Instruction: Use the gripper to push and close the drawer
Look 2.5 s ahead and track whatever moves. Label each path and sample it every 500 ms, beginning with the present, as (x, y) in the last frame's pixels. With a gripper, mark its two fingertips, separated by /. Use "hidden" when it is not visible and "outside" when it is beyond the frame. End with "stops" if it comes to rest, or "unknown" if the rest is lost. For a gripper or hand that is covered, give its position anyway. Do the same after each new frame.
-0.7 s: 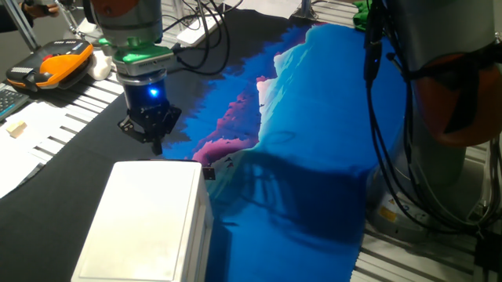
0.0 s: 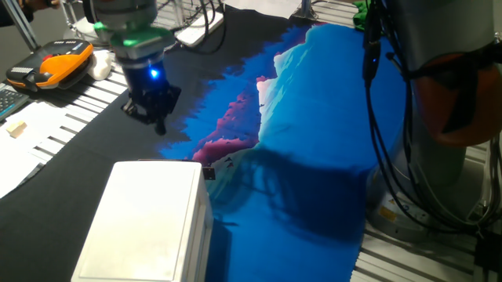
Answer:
gripper: (161, 132)/(161, 132) (169, 114)/(169, 114) (175, 109)/(175, 109) stops

